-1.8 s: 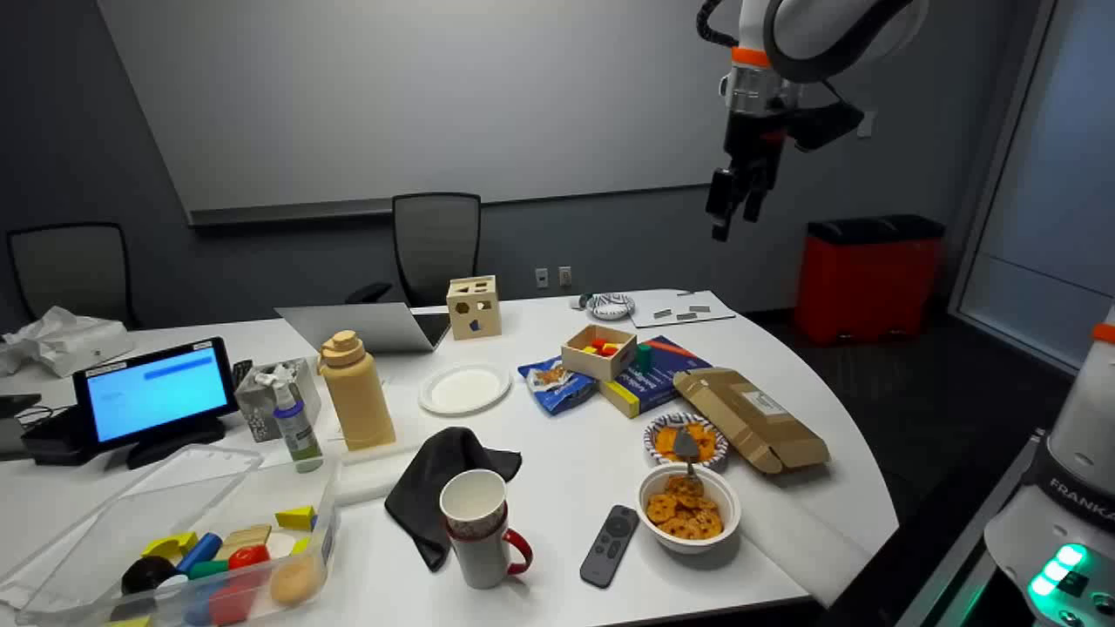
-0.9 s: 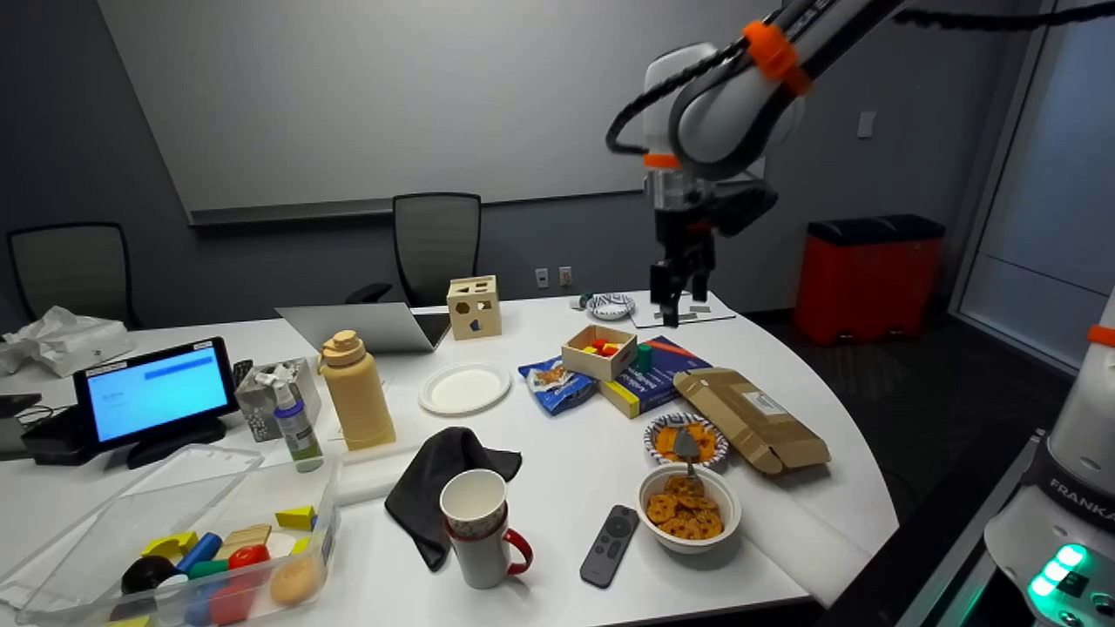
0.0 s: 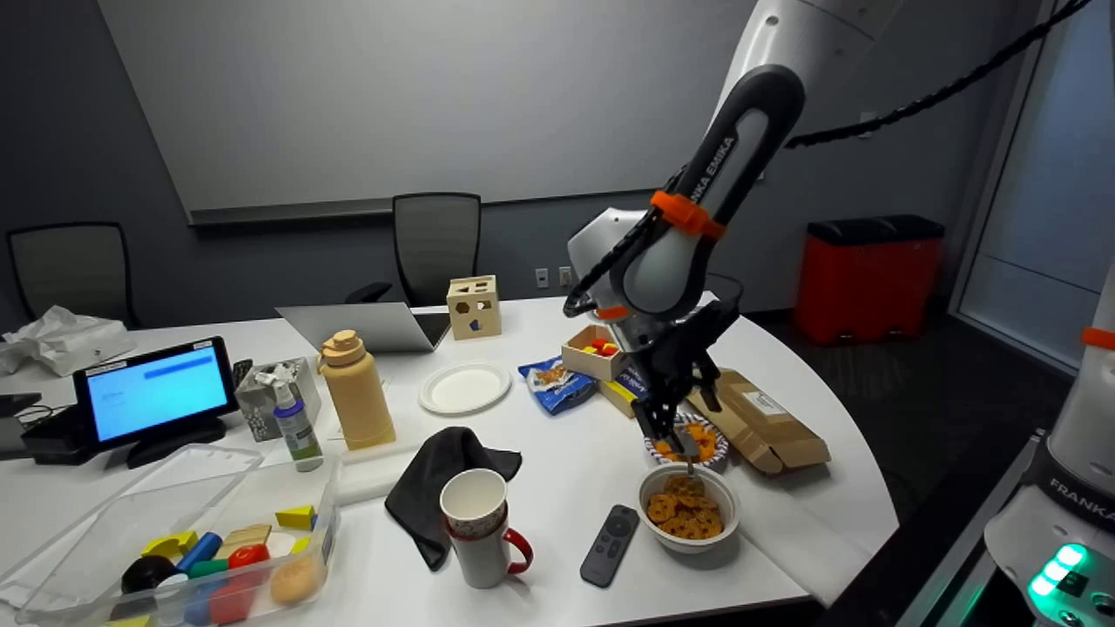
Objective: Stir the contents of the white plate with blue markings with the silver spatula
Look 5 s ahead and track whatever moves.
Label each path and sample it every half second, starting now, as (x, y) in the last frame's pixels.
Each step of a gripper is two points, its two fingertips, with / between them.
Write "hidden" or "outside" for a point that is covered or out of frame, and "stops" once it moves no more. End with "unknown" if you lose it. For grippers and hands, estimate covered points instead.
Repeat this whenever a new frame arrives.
silver spatula: (686, 453) (686, 453) (686, 453) (686, 453) (686, 453) hidden hidden hidden hidden (661, 404) (663, 419)
white plate with blue markings holding chips: (685, 442) (685, 442) (685, 442) (685, 442) (685, 442) (672, 444) (656, 446) (643, 446) stops
gripper: (714, 410)/(681, 448) (717, 449)/(683, 491) (718, 461)/(687, 505) (722, 450)/(695, 495) (725, 451)/(701, 498) (717, 464)/(707, 485) (706, 471)/(705, 473) (700, 455)/(699, 457) (698, 410)/(697, 412) (717, 392)/(717, 393) (715, 422)/(714, 423)

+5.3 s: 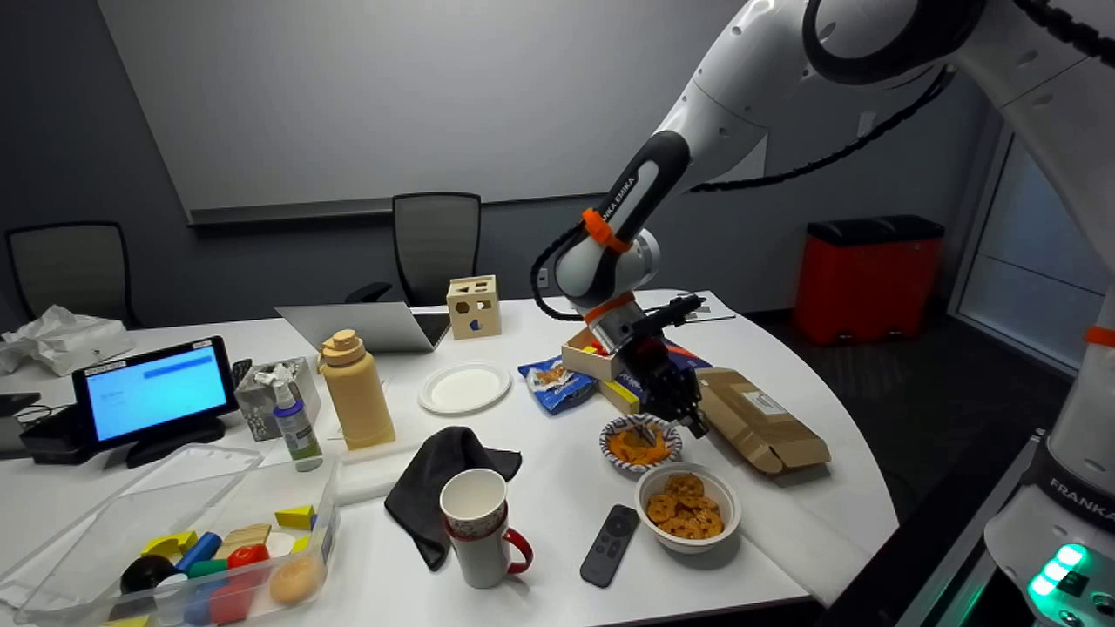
silver spatula: (659, 425) (673, 423) (675, 422) (659, 423) (646, 422) (657, 418) (666, 424) (661, 429) (663, 426) (672, 422) (683, 428)
gripper: (706, 432)/(705, 433) (717, 421)/(716, 422) (736, 410)/(735, 411) (724, 426)/(724, 427) (696, 415)/(695, 416) (708, 410)/(707, 411) (727, 409)/(726, 410) (725, 420)/(725, 421) (710, 418)/(709, 419) (733, 404)/(733, 405) (731, 419)/(731, 420)

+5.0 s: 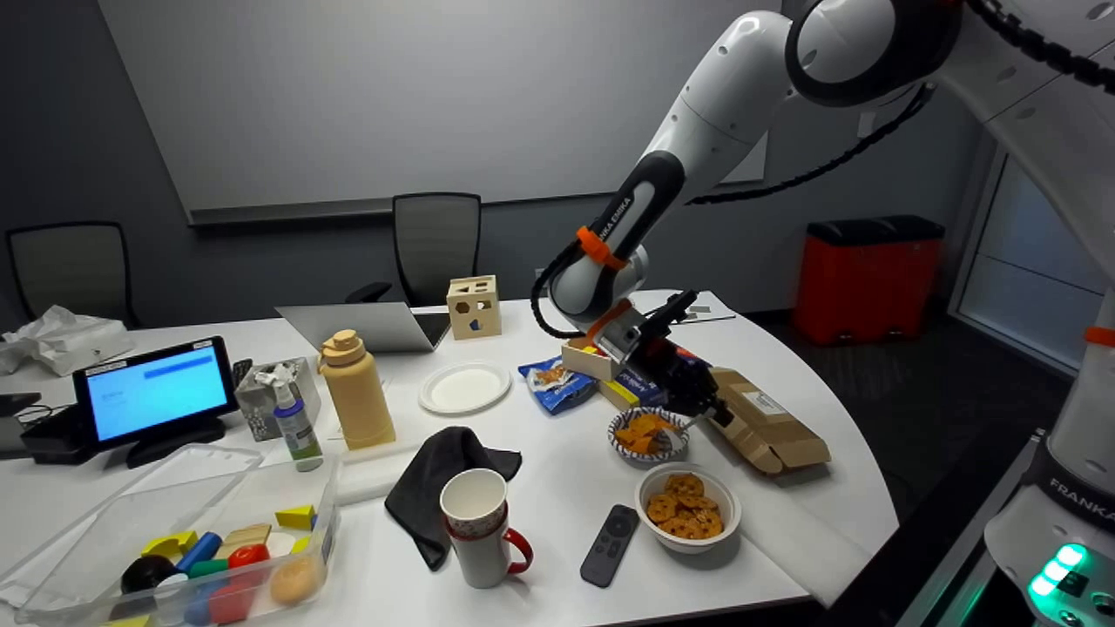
silver spatula: (683, 428) (669, 420) (675, 419) (684, 428) (682, 431) (681, 425) (679, 421) (672, 430) (648, 422) (657, 415) (663, 414)
white plate with blue markings holding chips: (648, 435) (641, 434) (647, 434) (654, 438) (654, 439) (652, 436) (649, 434) (641, 436) (619, 432) (626, 434) (631, 434)
gripper: (731, 419)/(731, 420) (709, 421)/(709, 422) (728, 410)/(728, 411) (746, 412)/(745, 413) (724, 427)/(724, 428) (723, 415)/(722, 417) (743, 407)/(742, 408) (738, 424)/(738, 425) (708, 429)/(707, 430) (716, 415)/(715, 416) (721, 414)/(721, 415)

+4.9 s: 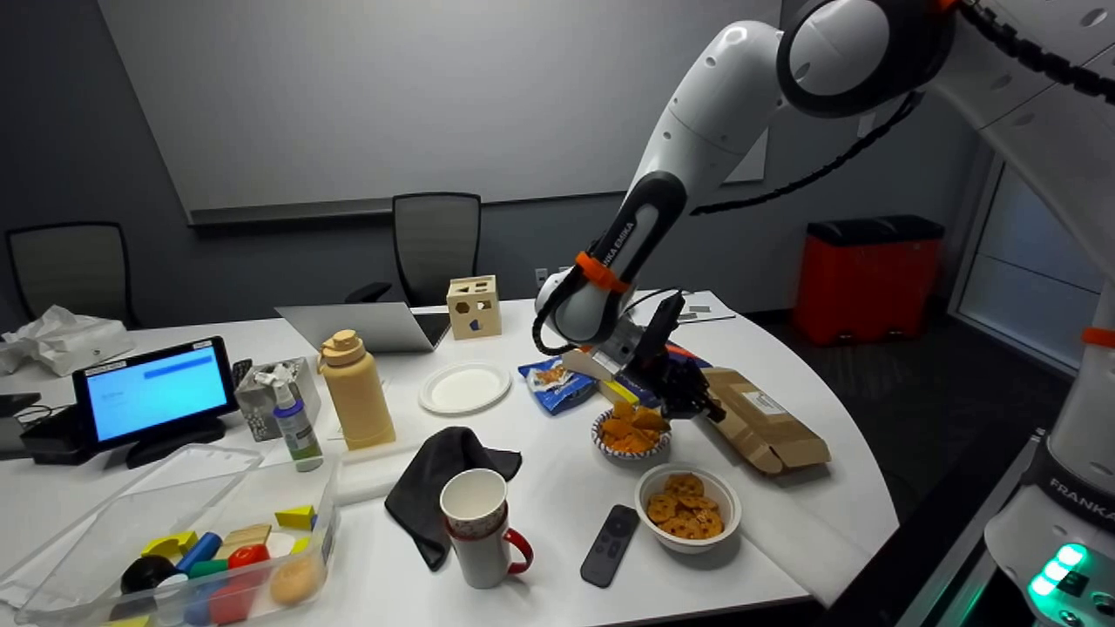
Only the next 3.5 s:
silver spatula: (664, 415) (657, 416) (662, 432) (676, 446) (679, 452) (669, 455) (662, 457) (655, 458)
gripper: (723, 414)/(722, 416) (712, 411)/(712, 413) (714, 422)/(714, 424) (724, 428)/(725, 430) (725, 436)/(726, 438) (710, 443)/(710, 445) (705, 442)/(703, 460) (701, 429)/(692, 479)

